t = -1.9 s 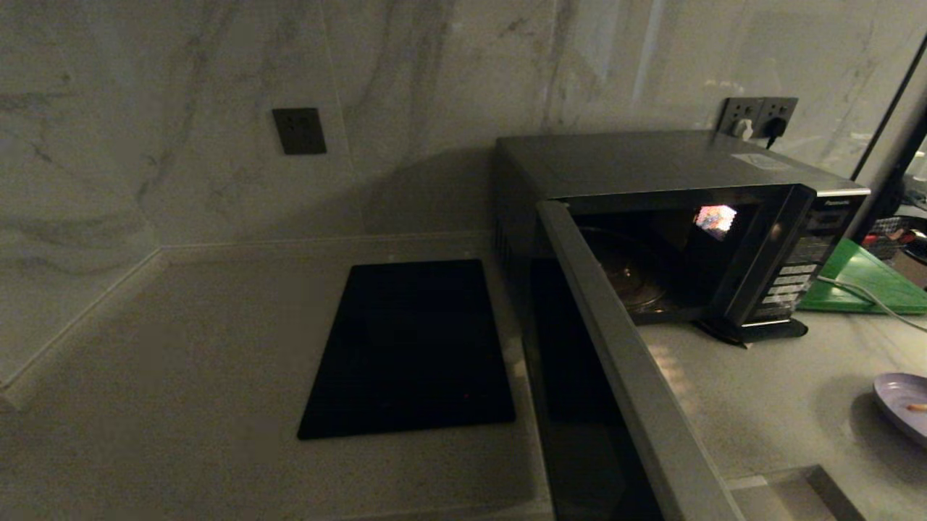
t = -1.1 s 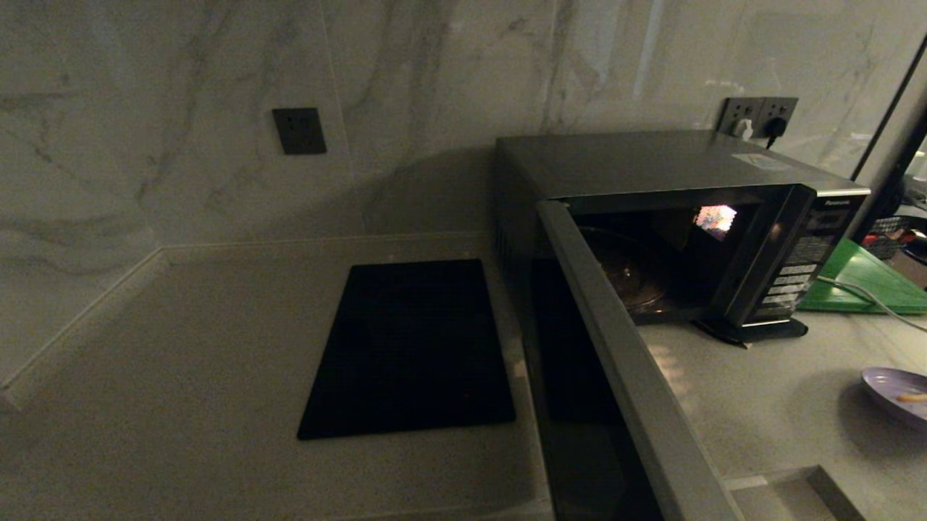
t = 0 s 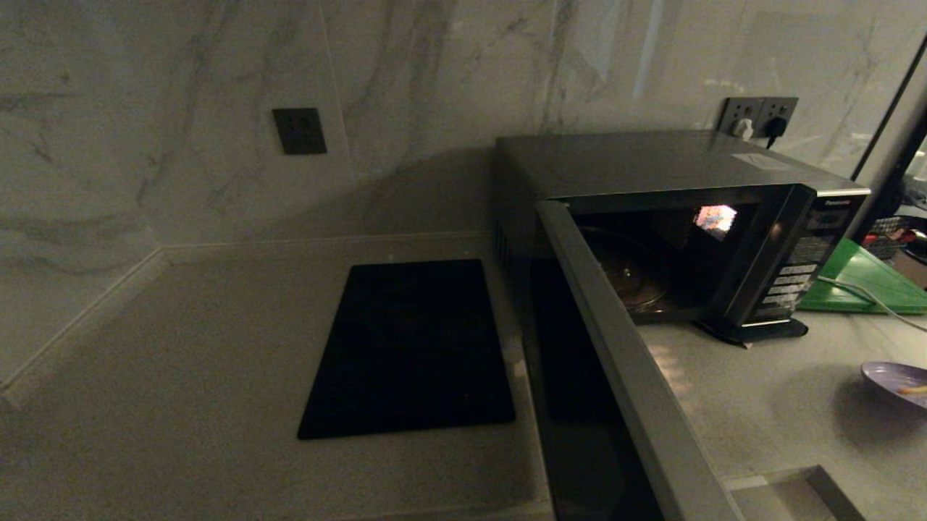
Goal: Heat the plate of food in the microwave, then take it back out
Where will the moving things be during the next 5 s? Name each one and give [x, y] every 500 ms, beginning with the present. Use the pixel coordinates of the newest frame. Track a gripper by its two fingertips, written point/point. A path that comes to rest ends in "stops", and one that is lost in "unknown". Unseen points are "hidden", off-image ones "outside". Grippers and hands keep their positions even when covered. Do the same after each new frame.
purple plate with food: [926, 404] [926, 391] [926, 379] [926, 366] [925, 355] [900, 351] [857, 346] [818, 336] [789, 323] [763, 310] [736, 297]
robot's right gripper: outside outside outside outside outside outside outside outside [896, 343]/[897, 345] [860, 321]/[862, 323] [825, 317]/[826, 319]

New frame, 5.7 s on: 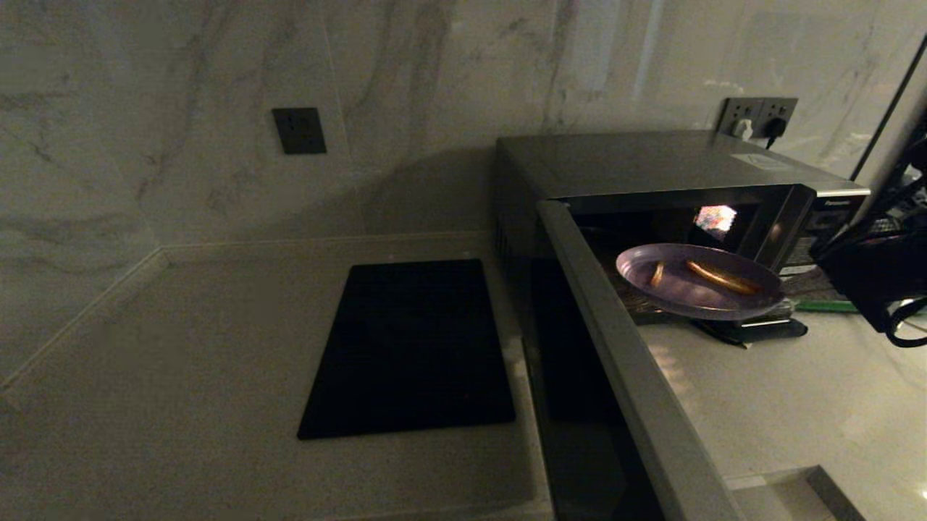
purple plate with food: [700, 281] [666, 272] [638, 270] [619, 278] [612, 288] stops
robot's right gripper: [786, 289]/[787, 291] [747, 271]/[748, 272] [707, 263]/[708, 264] [677, 270]/[678, 271] [673, 275]/[673, 276] [683, 290]/[684, 291] [742, 279]/[743, 280] [838, 266]/[840, 266] [882, 241]/[884, 241] [796, 275]/[796, 275] [706, 392]/[706, 391]

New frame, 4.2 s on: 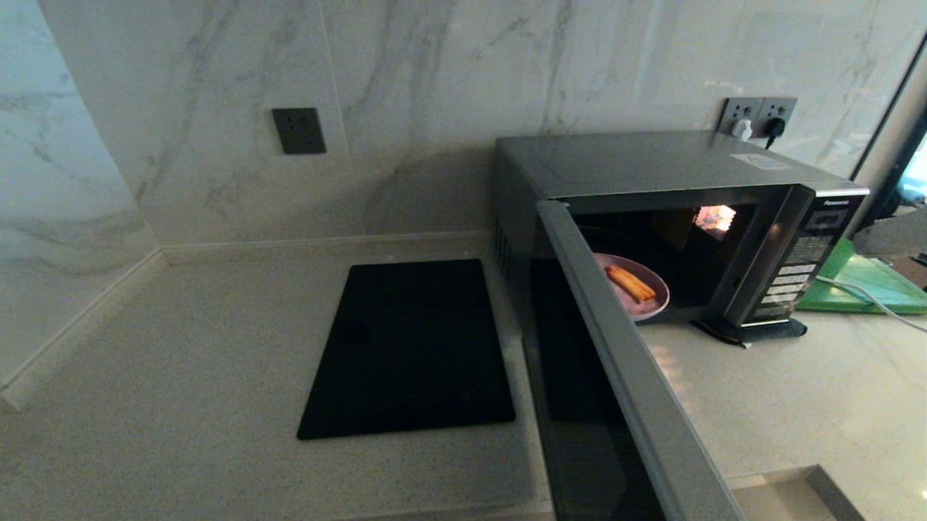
black and silver microwave door: [616, 402] [616, 402] [616, 402] [616, 402] [668, 400] [702, 382] [715, 359] [716, 338] [716, 317] [693, 287] [682, 276]
robot's right gripper: [861, 240]/[862, 240] [759, 310]/[759, 310] [677, 451]/[678, 449] [628, 469]/[630, 468] [669, 444]/[670, 443] [698, 401]/[700, 401] [763, 330]/[765, 331] [799, 307]/[801, 307] [804, 276]/[806, 276] [783, 230]/[785, 230] [784, 211]/[786, 211]

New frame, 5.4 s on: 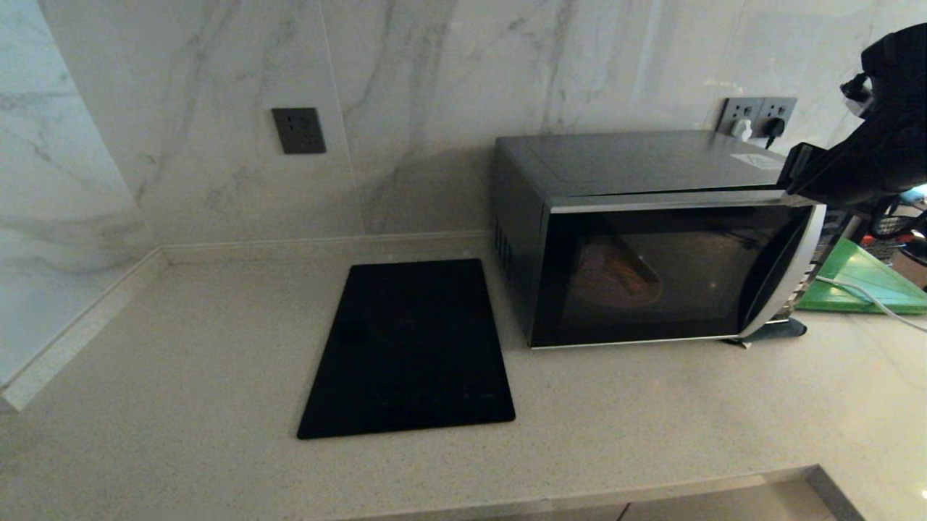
robot's right gripper: [788, 199]/[790, 200] [784, 202]/[786, 202] [777, 210]/[779, 210] [768, 211]/[770, 212] [791, 206]/[793, 207] outside outside outside [879, 291]/[880, 292] [847, 318]/[848, 319] [830, 313]/[830, 314]

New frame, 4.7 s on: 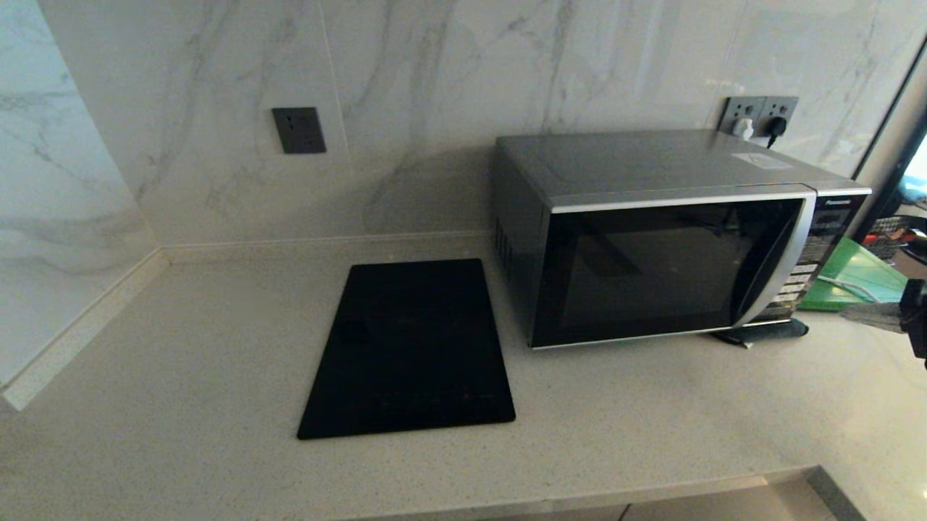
robot's right gripper: [844, 313]/[845, 314] [820, 314]/[821, 315] [797, 318]/[797, 318] [780, 310]/[780, 311] [773, 310]/[773, 311] [773, 309]/[774, 310] [818, 311]/[819, 312] [910, 305]/[912, 306] outside outside outside

